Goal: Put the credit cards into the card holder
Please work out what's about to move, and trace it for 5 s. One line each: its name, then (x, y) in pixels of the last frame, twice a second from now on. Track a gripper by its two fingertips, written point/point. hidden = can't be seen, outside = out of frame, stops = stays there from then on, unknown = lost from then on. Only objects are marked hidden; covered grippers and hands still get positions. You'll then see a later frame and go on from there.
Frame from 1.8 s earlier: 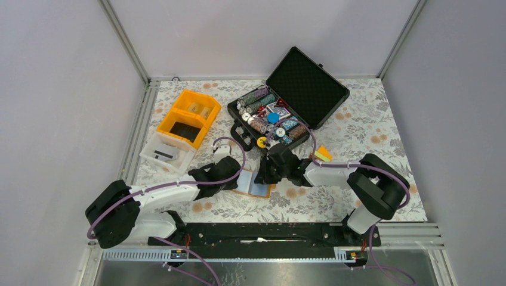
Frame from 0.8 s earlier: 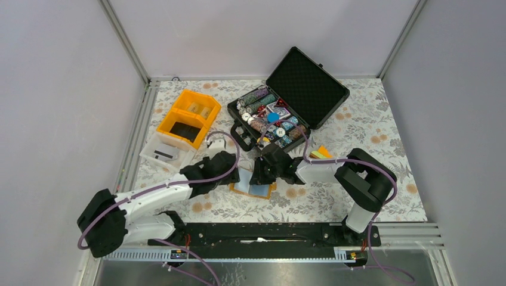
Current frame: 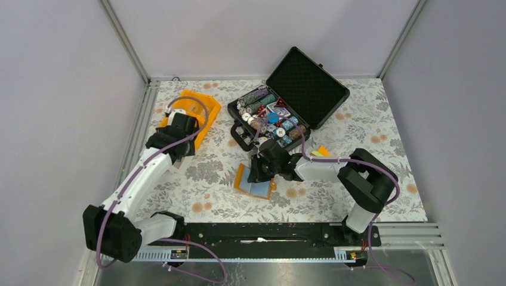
robot's left gripper: (164, 152)/(183, 150) (164, 149)/(179, 151) (169, 149)/(182, 153) (167, 152)/(178, 155) (170, 152)/(177, 155) (171, 153)/(174, 153) (165, 148)/(169, 149) (162, 150)/(177, 154) (147, 139)/(168, 134) (152, 175)/(169, 161) (155, 165)/(159, 160)
robot's right gripper: (248, 181)/(250, 180) (247, 182)/(249, 181) (247, 179)/(249, 179) (247, 178)/(248, 177) (246, 177)/(247, 176) (245, 176)/(247, 176) (245, 176)/(247, 176) (246, 177)/(248, 176) (249, 178)/(251, 177) (251, 174)/(254, 173) (255, 171)/(258, 170)

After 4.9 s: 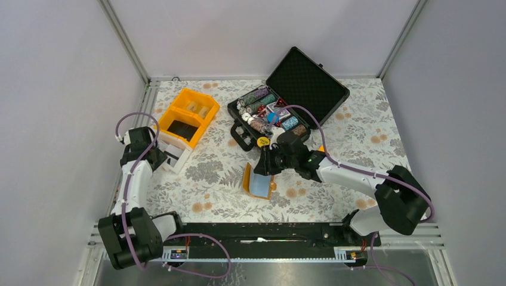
orange two-compartment bin: (187, 117) (188, 121) (188, 121) (188, 121) (190, 125) (193, 128) (197, 131) stops
silver-white credit card: (169, 153) (162, 155) (162, 155) (162, 155) (160, 158) stops
robot's left gripper: (156, 165)/(161, 160) (147, 166)/(147, 166) (145, 168)/(146, 168) (135, 168)/(148, 161) (145, 169)/(154, 162) (147, 166)/(149, 165) (148, 165)/(150, 164) (146, 166)/(161, 160) (139, 155)/(161, 145) (160, 152)/(178, 142) (166, 145)/(169, 144)
robot's right gripper: (254, 171)/(258, 170) (255, 170)/(258, 169) (255, 170)/(258, 169) (256, 172)/(260, 170) (257, 171)/(262, 169) (257, 170)/(262, 169) (253, 173)/(258, 172) (236, 178)/(241, 177) (234, 178)/(244, 174) (231, 158)/(244, 153) (240, 162)/(253, 156)

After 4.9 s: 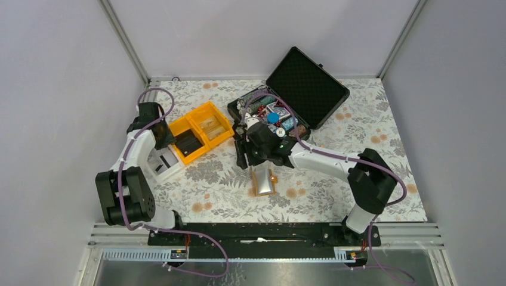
orange two-compartment bin: (198, 131) (197, 133) (197, 134) (197, 134) (196, 137) (203, 143) (209, 149) (215, 150) (222, 147) (230, 144) (236, 141)
white card tray: (163, 160) (162, 163) (161, 164) (161, 165) (159, 166) (165, 172) (171, 178) (176, 179) (182, 176) (191, 171) (197, 167)
black poker chip case: (288, 102) (288, 102) (288, 102) (288, 102) (288, 102) (288, 102) (288, 102) (290, 100) (295, 97) (304, 96) (310, 96)
silver-white credit card: (163, 160) (162, 163) (161, 164) (161, 165) (159, 166) (165, 171) (171, 178) (176, 179) (182, 176) (191, 172) (197, 168)
robot's left gripper: (166, 145)/(171, 143) (167, 148)/(167, 148) (167, 154)/(172, 151) (158, 155)/(172, 145) (167, 154)/(171, 151) (175, 157)/(180, 155) (181, 169)/(186, 166) (184, 169)/(189, 166) (192, 163)/(197, 160) (202, 159)/(207, 156) (207, 157)/(214, 153)
robot's right gripper: (238, 163)/(251, 158) (248, 155)/(262, 150) (249, 156)/(264, 151) (250, 157)/(264, 152) (252, 157)/(267, 151) (256, 156)/(271, 151) (256, 157)/(271, 152) (256, 157)/(271, 154) (256, 157)/(271, 154) (256, 155)/(272, 152) (258, 153)/(274, 150)

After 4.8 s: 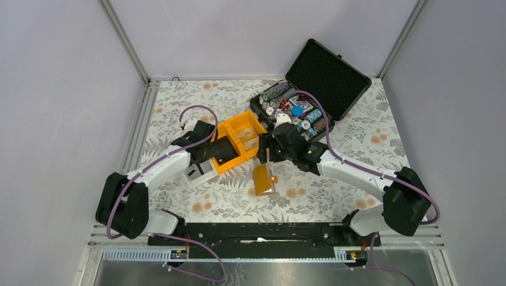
white card tray: (198, 167) (197, 167) (196, 167) (195, 163) (193, 160) (191, 156) (191, 156) (191, 156) (194, 160) (198, 164) (196, 160)
robot's left gripper: (208, 156)/(213, 153) (203, 143)/(221, 136) (163, 157)/(180, 145) (172, 164)/(179, 158) (175, 163)/(179, 159) (176, 159)/(178, 158) (176, 159)/(178, 157) (176, 158)/(178, 157) (173, 155)/(175, 152) (167, 156)/(174, 148) (175, 157)/(178, 153)
robot's right gripper: (258, 154)/(273, 151) (256, 155)/(271, 151) (206, 167)/(218, 158) (195, 172)/(205, 163) (191, 173)/(202, 163) (190, 166)/(200, 158) (191, 167)/(199, 161) (192, 168)/(202, 162) (190, 167)/(200, 161) (196, 174)/(207, 167) (192, 167)/(204, 159)

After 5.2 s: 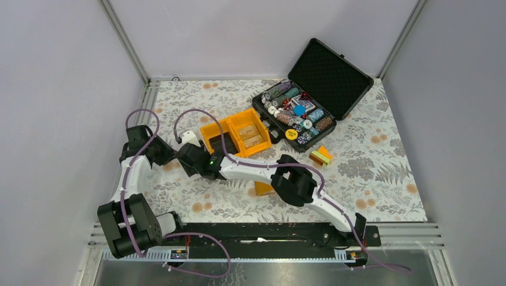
orange two-compartment bin: (236, 136) (236, 135) (236, 135) (236, 135) (237, 134) (237, 134) (240, 134) (243, 134) (247, 134) stops
white card tray: (194, 156) (193, 156) (193, 156) (193, 155) (194, 155) (195, 155) (197, 155) (201, 155) (204, 155) (208, 155) (209, 157)
black poker chip case: (312, 96) (312, 96) (313, 96) (314, 96) (314, 96) (315, 96) (317, 95) (320, 94) (323, 93) stops
robot's left gripper: (177, 155)/(178, 153) (177, 154)/(178, 153) (177, 154)/(178, 152) (178, 153)/(179, 152) (179, 153)/(180, 152) (179, 153)/(180, 152) (182, 154)/(183, 152) (176, 151)/(181, 147) (177, 150)/(182, 145) (178, 149)/(183, 144) (184, 148)/(189, 143)
robot's right gripper: (190, 165)/(202, 157) (191, 162)/(202, 156) (192, 157)/(200, 153) (196, 152)/(202, 149) (194, 153)/(203, 149) (192, 153)/(202, 149) (197, 155)/(208, 151) (206, 159)/(216, 154) (209, 157)/(217, 153) (212, 154)/(216, 151) (218, 146)/(220, 146)

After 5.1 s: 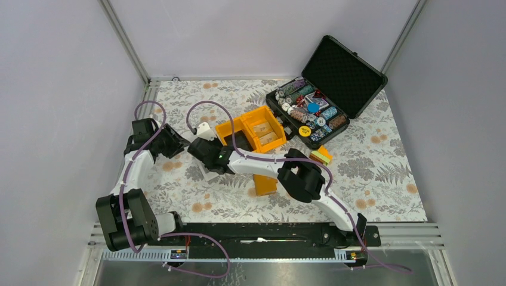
silver-white credit card: hidden hidden hidden (223, 137) (215, 136) (208, 130) stops
silver-white credit card: hidden hidden hidden (224, 137) (218, 137) (214, 130) (213, 128) (211, 129) (214, 133) (219, 135) (232, 132)
robot's left gripper: (184, 148)/(189, 143) (185, 148)/(190, 142) (192, 140)/(200, 135) (195, 142)/(205, 134) (201, 145)/(209, 137) (209, 140)/(211, 136) (210, 135)/(210, 135) (210, 136)/(210, 136) (210, 138)/(210, 138) (211, 141)/(212, 141) (206, 140)/(206, 140)
robot's right gripper: (220, 146)/(220, 146) (220, 145)/(220, 145) (221, 141)/(221, 141) (224, 133)/(224, 133) (219, 132)/(219, 132) (213, 124)/(213, 124) (213, 124)/(213, 124) (217, 136)/(224, 134) (223, 140)/(223, 140) (232, 139)/(232, 139) (241, 134)/(241, 134)

